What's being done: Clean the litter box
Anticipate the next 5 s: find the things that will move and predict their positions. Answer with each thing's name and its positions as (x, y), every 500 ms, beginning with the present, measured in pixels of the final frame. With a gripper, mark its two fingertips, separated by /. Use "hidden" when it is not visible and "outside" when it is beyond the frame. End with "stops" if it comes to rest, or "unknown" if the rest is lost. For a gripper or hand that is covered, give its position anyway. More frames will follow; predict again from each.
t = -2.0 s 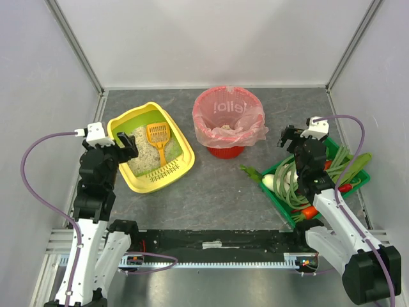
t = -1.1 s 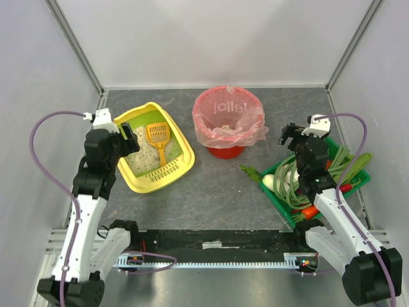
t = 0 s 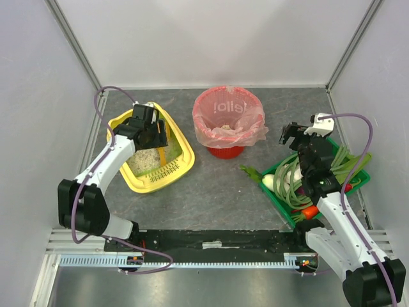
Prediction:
robot's left gripper: (150, 146)/(166, 144) (154, 153)/(166, 152) (156, 158)/(167, 157) (157, 160)/(165, 159) (158, 162)/(164, 161) (153, 151)/(158, 150) (149, 152)/(154, 151) (148, 156)/(152, 155) (152, 164)/(157, 163) (150, 168)/(160, 165) (152, 168)/(159, 167)

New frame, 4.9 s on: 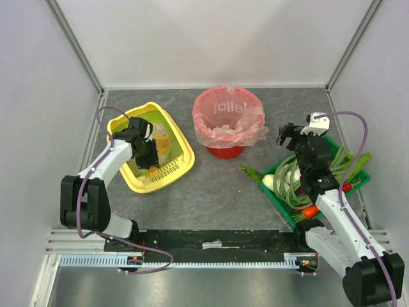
orange litter scoop: (158, 146) (157, 145) (158, 143) (153, 143) (152, 146) (151, 150) (150, 154) (149, 156) (147, 157) stops
robot's left gripper: (151, 168)/(159, 166) (154, 168)/(159, 167) (154, 163)/(160, 162) (150, 166)/(157, 164) (153, 157)/(159, 153) (155, 155)/(161, 152) (154, 170)/(160, 166) (157, 169)/(162, 165) (152, 174)/(157, 169) (151, 176)/(156, 171) (151, 177)/(156, 172)
robot's right gripper: (281, 127)/(303, 129) (280, 128)/(301, 130) (279, 128)/(301, 130) (281, 124)/(303, 126) (284, 131)/(305, 137) (283, 138)/(304, 143) (286, 133)/(308, 138) stops

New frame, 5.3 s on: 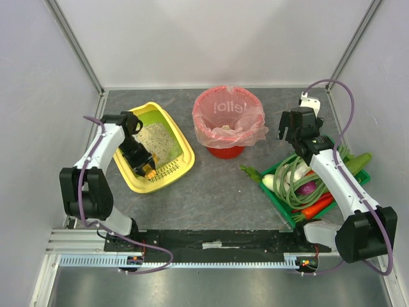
orange litter scoop: (146, 159) (144, 157) (144, 154) (144, 149) (152, 147) (159, 147) (155, 149) (154, 151) (156, 149) (157, 158) (156, 154)
robot's left gripper: (151, 178)/(156, 174) (150, 177)/(156, 173) (150, 174)/(155, 170) (148, 171)/(154, 168) (147, 169)/(153, 167) (157, 172)/(163, 170) (156, 173)/(162, 171) (154, 179)/(160, 176) (155, 176)/(161, 174) (157, 185)/(164, 183) (154, 179)/(161, 177)
robot's right gripper: (284, 131)/(306, 136) (284, 127)/(305, 132) (283, 125)/(304, 130) (281, 124)/(302, 128) stops

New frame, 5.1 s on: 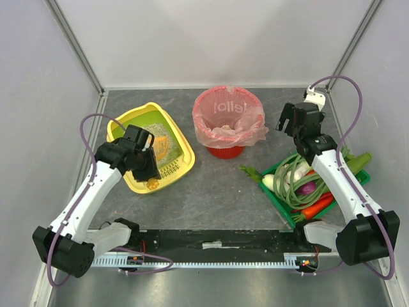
orange litter scoop: (155, 153) (154, 125) (158, 109) (162, 113) (164, 118) (165, 120) (172, 113) (185, 107) (196, 106) (197, 108) (199, 114)
red bin with plastic liner: (229, 121) (229, 121) (229, 121) (229, 121) (227, 124) (221, 130) (217, 132) stops
robot's left gripper: (153, 179)/(160, 177) (148, 155)/(155, 154) (154, 136)/(161, 135) (157, 143)/(164, 143) (158, 145)/(165, 144) (159, 147)/(166, 146) (164, 139)/(171, 139) (174, 133)/(181, 134) (179, 130)/(187, 132) (183, 133)/(190, 136) (182, 135)/(188, 139)
robot's right gripper: (283, 121)/(303, 127) (282, 121)/(303, 127) (272, 106)/(292, 110) (258, 106)/(273, 107) (258, 111)/(262, 111) (248, 115)/(250, 115) (242, 116)/(248, 116) (245, 107)/(261, 107) (264, 99)/(283, 101) (269, 103)/(289, 105) (269, 105)/(289, 102)

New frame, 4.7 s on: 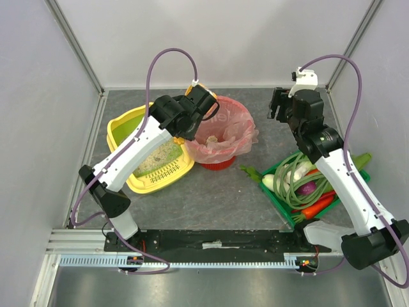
orange litter scoop: (195, 107) (202, 119) (198, 115) (191, 112) (195, 116) (197, 119) (201, 120) (206, 117) (197, 112) (166, 119) (155, 139)
robot's left gripper: (181, 130)/(187, 134) (184, 142)/(190, 147) (178, 136)/(183, 141) (169, 130)/(173, 135) (172, 128)/(173, 134) (173, 130)/(173, 136) (176, 129)/(176, 135) (179, 128)/(179, 135) (179, 138)/(184, 143) (140, 149)/(148, 150) (151, 166)/(158, 165)
robot's right gripper: (271, 103)/(290, 104) (269, 109)/(289, 106) (272, 116)/(293, 112) (273, 121)/(293, 117) (276, 121)/(298, 118) (278, 121)/(300, 118) (278, 122)/(300, 119) (279, 122)/(302, 119) (276, 122)/(299, 119) (272, 124)/(293, 120) (271, 126)/(292, 122)

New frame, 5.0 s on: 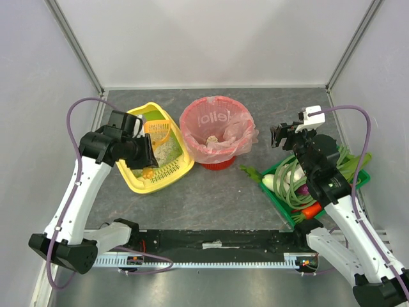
orange litter scoop: (155, 139) (148, 144) (145, 148) (146, 151) (146, 150) (143, 142) (137, 136) (137, 136) (147, 137) (143, 138) (141, 137)
robot's left gripper: (151, 166)/(157, 165) (150, 163)/(156, 160) (151, 162)/(156, 158) (154, 170)/(159, 165) (155, 168)/(160, 163) (154, 160)/(158, 156) (148, 158)/(152, 154) (146, 157)/(151, 153) (153, 155)/(158, 152) (146, 158)/(151, 155) (146, 157)/(151, 154)
robot's right gripper: (271, 126)/(292, 122) (265, 127)/(285, 125) (263, 136)/(282, 134) (258, 129)/(277, 126) (258, 119)/(277, 116) (255, 105)/(274, 103) (254, 106)/(273, 103) (254, 106)/(274, 103) (252, 107)/(271, 104) (252, 107)/(271, 104) (253, 104)/(272, 100)

